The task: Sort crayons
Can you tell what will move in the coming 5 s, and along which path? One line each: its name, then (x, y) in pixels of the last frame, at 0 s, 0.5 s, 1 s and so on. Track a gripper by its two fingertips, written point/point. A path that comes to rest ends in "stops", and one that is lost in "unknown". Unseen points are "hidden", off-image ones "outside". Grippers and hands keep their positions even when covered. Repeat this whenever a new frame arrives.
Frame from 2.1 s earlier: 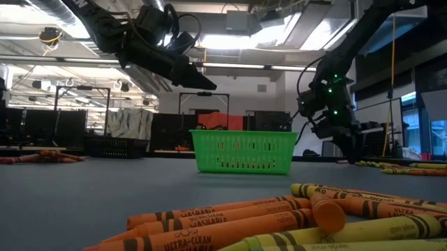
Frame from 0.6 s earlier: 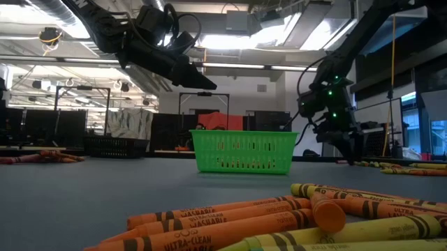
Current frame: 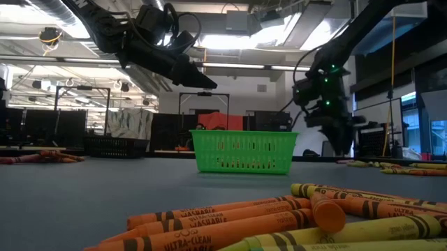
yellow-green crayon: (357, 165) (329, 164) (303, 163) (292, 163) (297, 163) (296, 156) (276, 122) (257, 88) (245, 73) (239, 72) (232, 71)
orange crayon: (358, 163) (345, 162) (335, 162) (326, 162) stops
orange crayon: (400, 167) (400, 167) (400, 167) (400, 167) (397, 167) (383, 166) (373, 166) (362, 165) (358, 165) stops
yellow-green crayon: (388, 165) (388, 165) (388, 165) (388, 165) (383, 165) (362, 165) (356, 165) (350, 165) stops
robot's left gripper: (215, 85)/(216, 85) (215, 85)/(216, 85) (215, 85)/(216, 85) (215, 85)/(216, 85) (216, 85)/(216, 84) (219, 81)/(219, 81) (228, 77)/(227, 77) (238, 63)/(238, 62) (241, 53)/(241, 51) (243, 49)/(243, 49) (236, 53)/(236, 53)
robot's right gripper: (340, 154)/(347, 153) (325, 159)/(332, 159) (307, 155)/(314, 155) (290, 164)/(297, 163) (296, 167)/(300, 167) (294, 158)/(294, 158) (267, 97)/(267, 97) (250, 69)/(250, 69) (240, 60)/(240, 61) (239, 63)/(239, 63) (240, 57)/(240, 58)

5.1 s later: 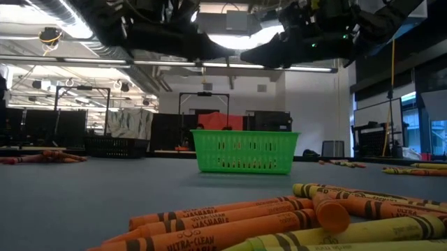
yellow-green crayon: (231, 71) (186, 94) (140, 116) hidden hidden hidden hidden hidden hidden hidden hidden
orange crayon: (323, 162) (323, 162) (323, 162) (323, 162) (323, 162) (323, 162) (323, 162) (323, 162) (323, 162) (323, 162) (313, 150)
robot's left gripper: (229, 54)/(229, 54) (177, 87)/(177, 87) (138, 115)/(138, 116) (128, 129)/(129, 129) (143, 114)/(146, 117) (198, 76)/(200, 75) (219, 63)/(220, 61) stops
robot's right gripper: (243, 55)/(242, 57) (250, 67)/(252, 67) (256, 84)/(258, 81) (257, 88)/(259, 86) (259, 91)/(262, 88) (281, 93)/(287, 89) (303, 113)/(313, 113) (316, 139)/(327, 140) (313, 160)/(325, 161) (315, 163)/(325, 163) (321, 163)/(322, 163)

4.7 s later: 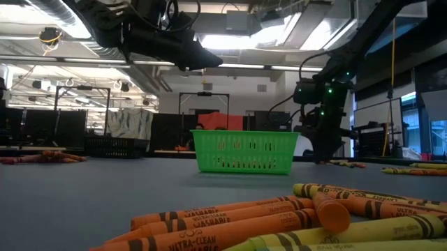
orange crayon: (323, 162) (307, 142) (290, 122) (255, 82) (241, 70) (236, 67) (236, 66) (238, 64) (242, 59) (292, 53) (388, 45)
robot's left gripper: (219, 63)/(221, 62) (219, 63)/(221, 62) (221, 66)/(223, 65) (225, 64)/(225, 62) (229, 65)/(228, 63) (230, 58)/(229, 57) (231, 53)/(231, 53) (232, 51)/(232, 51) (232, 52)/(231, 51) (208, 58)/(207, 56) (210, 58)/(209, 56)
robot's right gripper: (318, 163)/(323, 163) (321, 162)/(322, 161) (297, 128)/(297, 128) (252, 81)/(252, 81) (237, 72)/(238, 72) (236, 67)/(236, 67) (235, 66)/(235, 66) (232, 63)/(234, 63) (233, 64)/(234, 64) (291, 54)/(291, 54) (417, 53)/(414, 56)

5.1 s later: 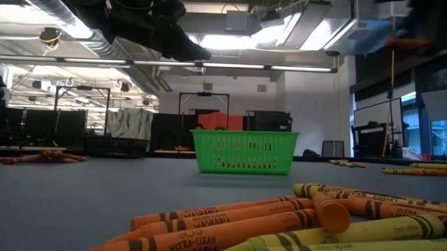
orange crayon: (358, 165) (358, 165) (358, 165) (358, 165) (358, 165) (358, 165) (358, 165) (358, 165) (360, 165) (368, 161) (387, 141)
robot's left gripper: (210, 57)/(209, 56) (212, 54)/(211, 52) (213, 49)/(212, 47) (213, 51)/(212, 49) (212, 53)/(211, 51) (212, 54)/(211, 52) (213, 52)/(211, 51) (213, 52)/(212, 51) (213, 51)/(212, 50) stops
robot's right gripper: outside outside outside outside (384, 108)/(386, 107) (358, 137)/(365, 135) (358, 153)/(366, 152) (353, 161)/(362, 161) (358, 171)/(366, 171) (362, 165)/(362, 165) (358, 134)/(359, 134)

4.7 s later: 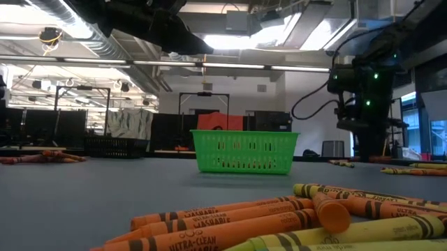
orange crayon: (372, 159) (397, 129) (422, 100) hidden hidden hidden hidden hidden hidden hidden hidden
robot's left gripper: (213, 51)/(212, 50) (214, 47)/(213, 46) (214, 47)/(213, 46) (214, 47)/(213, 46) (215, 45)/(214, 43) (215, 43)/(214, 40) (212, 52)/(211, 50) stops
robot's right gripper: (365, 157)/(366, 157) (364, 119)/(364, 119) (428, 99)/(427, 100) outside outside outside (399, 111)/(403, 116) (355, 123)/(362, 123) (343, 140)/(353, 139) (344, 165)/(354, 163) (350, 167)/(352, 167)

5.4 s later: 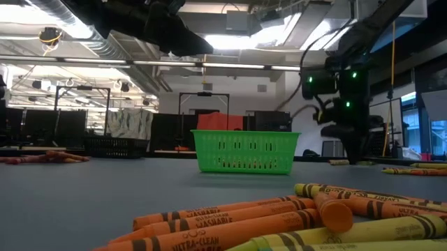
yellow-green crayon: (358, 162) (301, 107) (252, 75) (245, 75) (242, 73) (201, 83) (138, 110) hidden hidden hidden hidden
robot's left gripper: (213, 51)/(212, 48) (225, 60)/(224, 59) (239, 62)/(238, 60) (239, 61)/(239, 59) (240, 57)/(240, 56) (200, 77)/(200, 77) (145, 105)/(146, 105) (128, 130)/(129, 131) (143, 116)/(146, 119) (206, 76)/(207, 74) (217, 67)/(218, 66)
robot's right gripper: (352, 161)/(353, 161) (296, 103)/(296, 103) (250, 75)/(250, 75) (241, 71)/(241, 71) (238, 68)/(239, 68) (271, 85)/(270, 84) (283, 105)/(282, 104) (284, 106)/(283, 105) (296, 115)/(295, 113) (324, 111)/(326, 109) (335, 141)/(338, 139)

